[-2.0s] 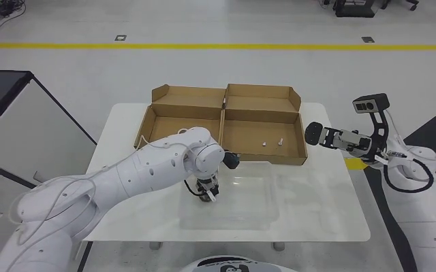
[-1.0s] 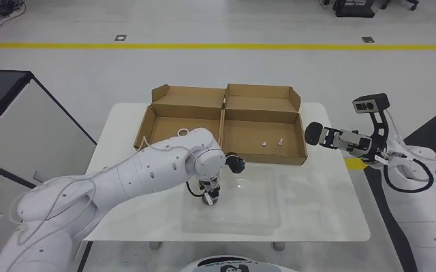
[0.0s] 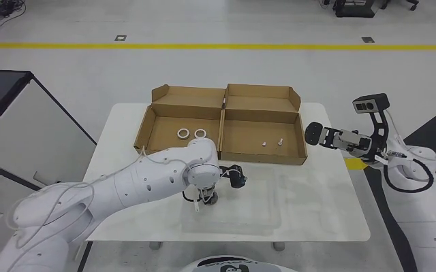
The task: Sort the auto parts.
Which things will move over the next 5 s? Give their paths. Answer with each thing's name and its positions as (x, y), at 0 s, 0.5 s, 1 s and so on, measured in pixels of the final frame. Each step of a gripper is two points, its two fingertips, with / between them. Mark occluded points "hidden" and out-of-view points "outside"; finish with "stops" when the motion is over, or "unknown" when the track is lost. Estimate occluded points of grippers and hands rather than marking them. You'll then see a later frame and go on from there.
metal flange hub: (210, 198) (210, 198) (211, 199) (217, 201) stops
robot's left gripper: (206, 188)/(208, 207) (206, 189)/(207, 206) (208, 194)/(208, 201) (215, 197)/(215, 204) (217, 188)/(218, 214) (217, 194)/(219, 214) (217, 193)/(218, 215) (217, 191)/(218, 213) (217, 193)/(218, 212) (217, 193)/(218, 211) (216, 197)/(217, 203)

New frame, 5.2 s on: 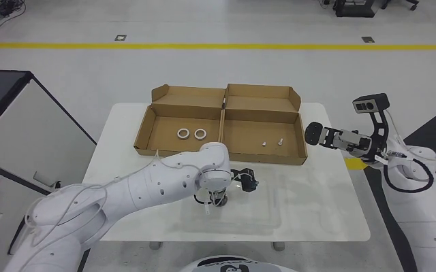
metal flange hub: (219, 199) (228, 191) (232, 181) (234, 180) (237, 175) (231, 165) (219, 157) (202, 153) (181, 150) (145, 134) (124, 123)
robot's left gripper: (217, 195)/(218, 202) (225, 187)/(227, 194) (228, 178)/(230, 184) (229, 177)/(232, 183) (237, 171)/(239, 178) (236, 164)/(235, 171) (219, 152)/(215, 161) (218, 152)/(214, 161) (195, 148)/(184, 160) (158, 130)/(142, 142) (124, 113)/(104, 125)

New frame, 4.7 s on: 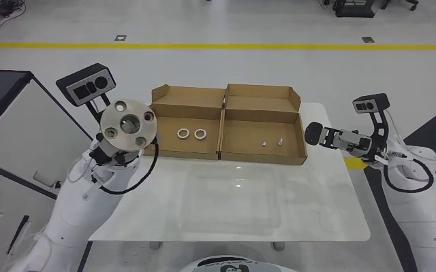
metal flange hub: (129, 125) (121, 121) (142, 129) (133, 125) (143, 129) (145, 130) (129, 124) (124, 123) (124, 123) (126, 122) (185, 121)
robot's left gripper: (145, 121)/(126, 134) (124, 113)/(104, 126) (166, 127)/(151, 138) (145, 120)/(128, 132) (158, 125)/(143, 138) (170, 132)/(157, 145) (139, 119)/(122, 132) (139, 119)/(122, 132) (139, 119)/(122, 132) (139, 119)/(122, 132) (196, 115)/(190, 124)

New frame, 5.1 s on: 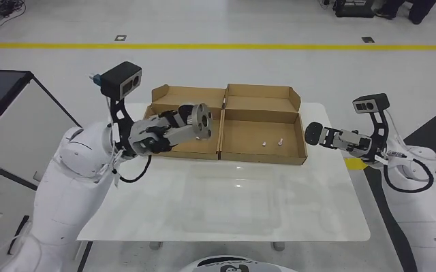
metal flange hub: (200, 121) (215, 110) (221, 102) (204, 98) (178, 105) (170, 119) (166, 128) (164, 132) stops
robot's left gripper: (205, 119)/(201, 128) (213, 99)/(214, 105) (223, 109)/(225, 113) (200, 92)/(204, 94) (173, 108)/(177, 110) (166, 119)/(171, 122) (162, 127)/(166, 131) (161, 131)/(164, 135) (160, 132)/(167, 138) (164, 112)/(184, 129) (165, 105)/(177, 131)

